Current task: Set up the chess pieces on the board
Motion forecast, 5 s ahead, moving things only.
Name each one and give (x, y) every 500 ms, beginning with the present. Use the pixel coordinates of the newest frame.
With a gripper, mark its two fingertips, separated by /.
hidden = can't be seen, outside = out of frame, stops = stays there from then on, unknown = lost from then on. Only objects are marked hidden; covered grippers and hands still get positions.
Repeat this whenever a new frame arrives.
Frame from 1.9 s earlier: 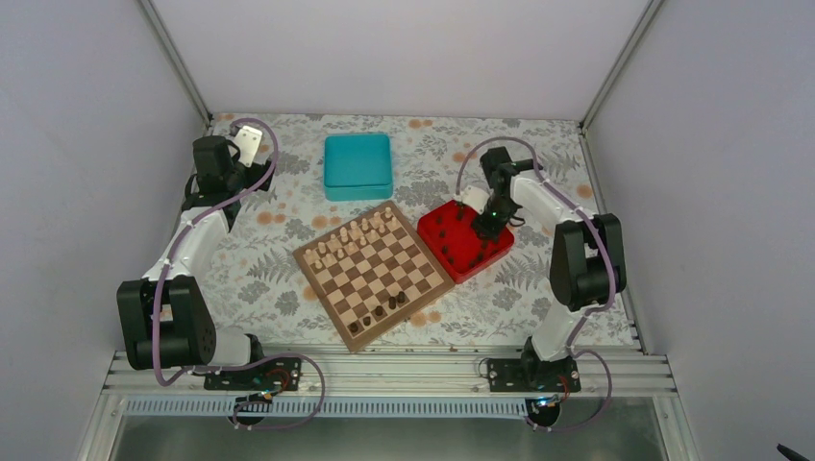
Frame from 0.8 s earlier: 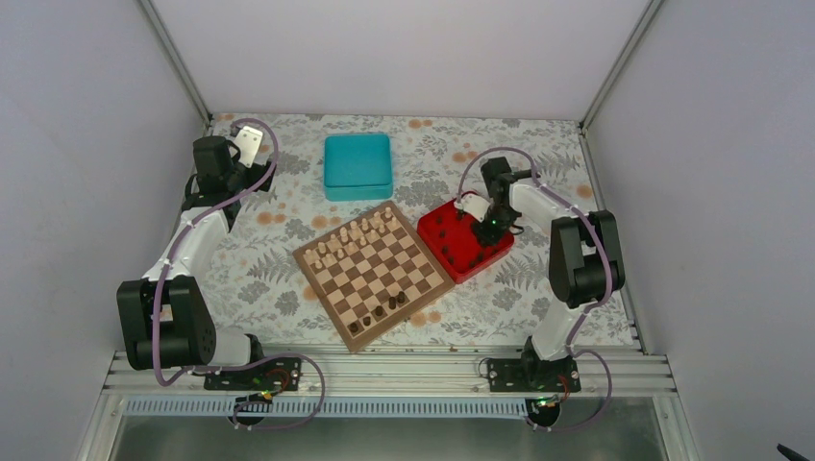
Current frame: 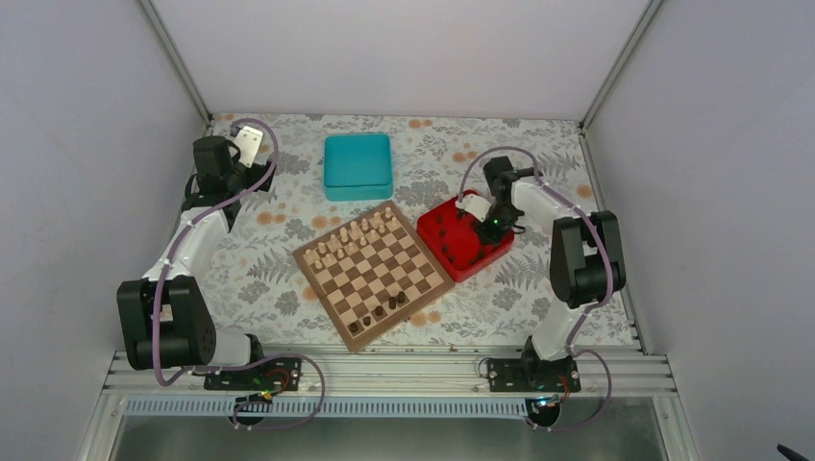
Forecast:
robot's right gripper: (483, 242)/(486, 239) (451, 219)/(453, 215) (431, 268)/(433, 264) (429, 280)/(430, 276) (432, 275)/(433, 271) (434, 276)/(435, 272) (435, 278)/(437, 274) (434, 279)/(439, 265) (471, 220)/(483, 203) (473, 228)/(484, 213) (469, 226)/(477, 215)

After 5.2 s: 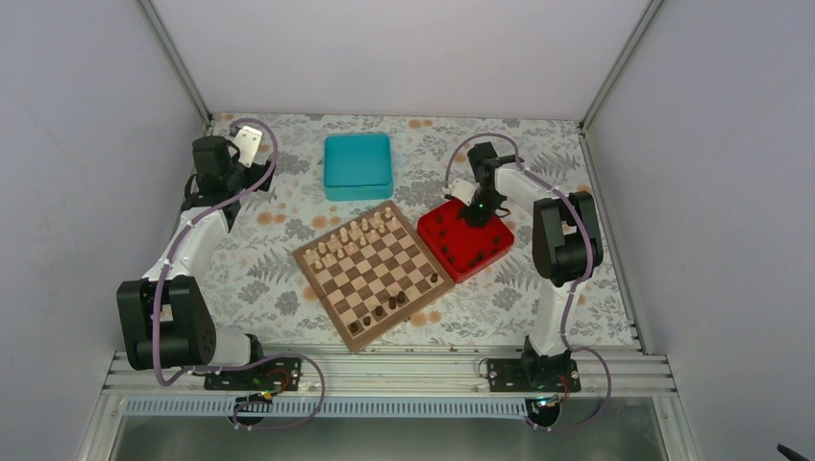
robot's right gripper: (470, 225)/(476, 218) (473, 225)/(475, 222) (442, 204)/(444, 201) (355, 266)/(355, 262) (345, 310)/(344, 307) (343, 315)/(342, 311) (345, 317)/(344, 313) (345, 317)/(344, 312) (349, 315)/(346, 298) (392, 231)/(395, 217) (446, 219)/(452, 210)

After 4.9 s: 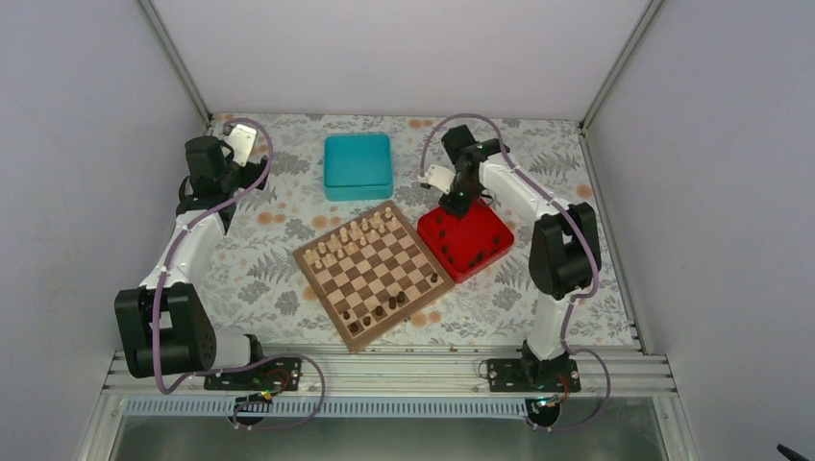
robot's right gripper: (447, 214)/(453, 204) (443, 230)/(448, 221) (443, 235)/(447, 226) (442, 234)/(445, 229) (446, 227)/(447, 225) (392, 241)/(392, 237) (365, 296)/(365, 292) (362, 309)/(362, 305) (361, 309)/(360, 305) (359, 309)/(359, 305) (360, 309)/(358, 296)

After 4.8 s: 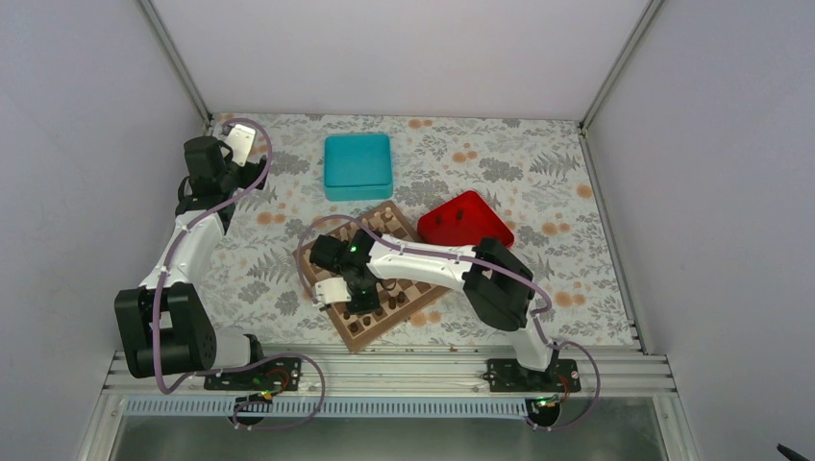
robot's right gripper: (360, 312)/(358, 301) (374, 259)/(375, 244) (439, 223)/(445, 210) (438, 224)/(445, 212) (438, 223)/(445, 211) (438, 225)/(445, 213) (437, 225)/(444, 214) (437, 223)/(440, 217) stops

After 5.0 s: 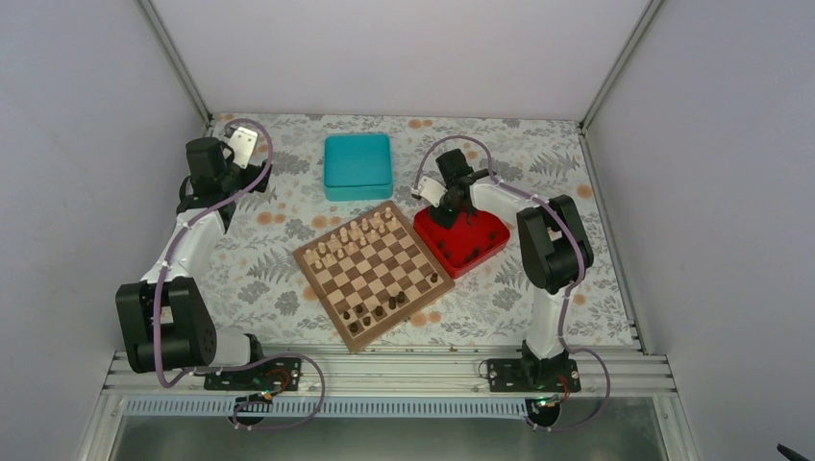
robot's right gripper: (434, 217)/(437, 214) (441, 216)/(443, 213) (399, 233)/(400, 229) (371, 295)/(371, 291) (369, 302)/(369, 298) (370, 301)/(370, 298) (370, 301)/(370, 298) (371, 302)/(371, 296) (372, 295)/(372, 283) (417, 220)/(422, 207) (449, 213)/(457, 202)

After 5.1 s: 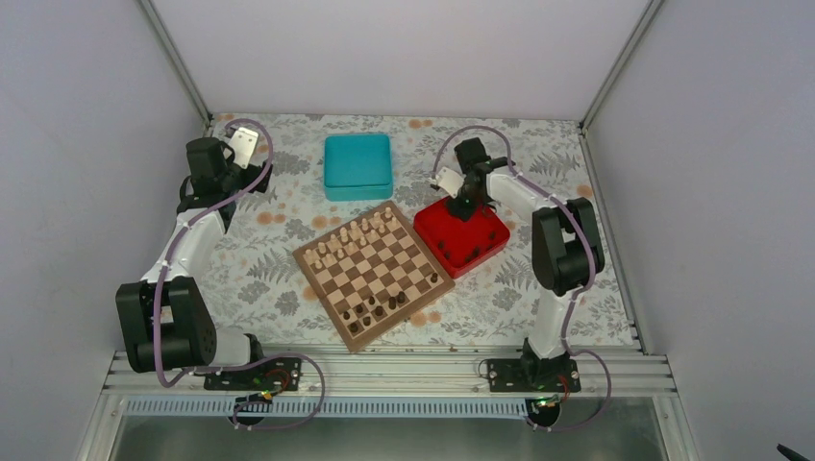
robot's right gripper: (452, 214)/(460, 204) (460, 212)/(468, 203) (461, 210)/(463, 208) (435, 221)/(437, 218) (420, 277)/(421, 274) (413, 289)/(414, 285) (412, 292)/(413, 288) (412, 296)/(414, 284) (423, 251)/(429, 233) (469, 227)/(481, 211) (472, 249)/(483, 232)

